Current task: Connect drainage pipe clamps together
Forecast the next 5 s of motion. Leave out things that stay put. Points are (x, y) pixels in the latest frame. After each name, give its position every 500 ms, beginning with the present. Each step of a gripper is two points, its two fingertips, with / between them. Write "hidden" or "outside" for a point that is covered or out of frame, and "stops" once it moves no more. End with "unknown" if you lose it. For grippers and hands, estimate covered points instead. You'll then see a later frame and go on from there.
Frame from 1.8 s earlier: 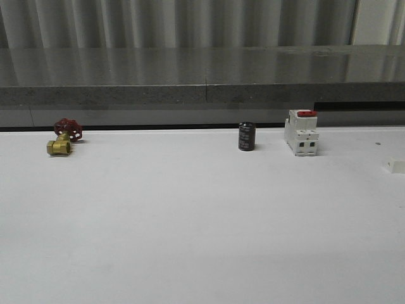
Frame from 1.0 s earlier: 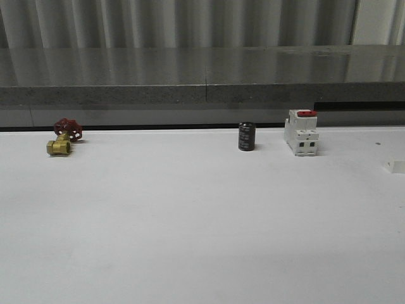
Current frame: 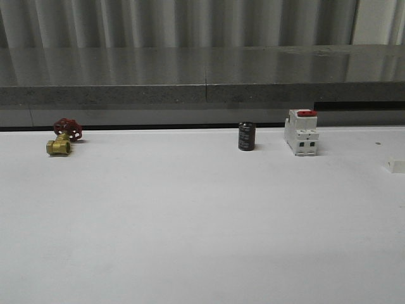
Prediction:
white half-ring pipe clamp: hidden hidden hidden hidden hidden hidden (75, 125) (90, 140) (116, 166) (141, 192) (141, 194)
robot's left gripper: outside outside outside outside outside outside outside (90, 159)/(102, 158) (115, 185)/(126, 185) (118, 196)/(130, 196) (106, 188)/(145, 189)

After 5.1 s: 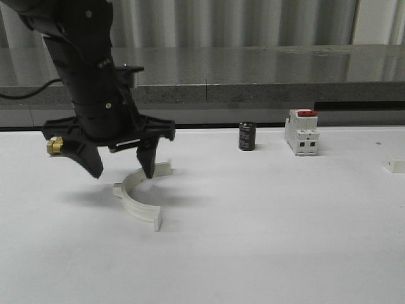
robot's left gripper: (108, 178)/(147, 178) (21, 69)/(67, 68) outside outside outside stops

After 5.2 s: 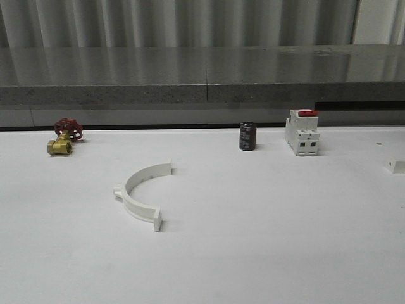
white half-ring pipe clamp: (397, 166) (398, 162) (374, 158) (264, 161) (209, 179) (202, 187) (195, 193) (190, 194) stops
robot's right gripper: outside outside outside (282, 163)/(298, 163) (224, 179)/(239, 178) (219, 184)/(233, 184) (209, 191)/(224, 192) (207, 192)/(222, 193) (204, 194)/(223, 195) (195, 182)/(227, 184) (243, 63)/(277, 64)

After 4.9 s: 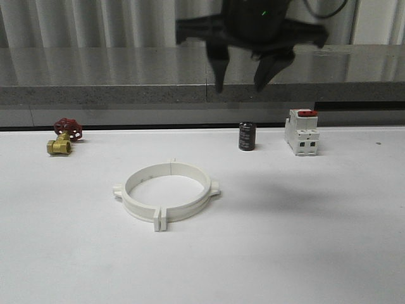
robot's right gripper: (221, 89)/(254, 90) outside outside outside outside outside outside outside stops

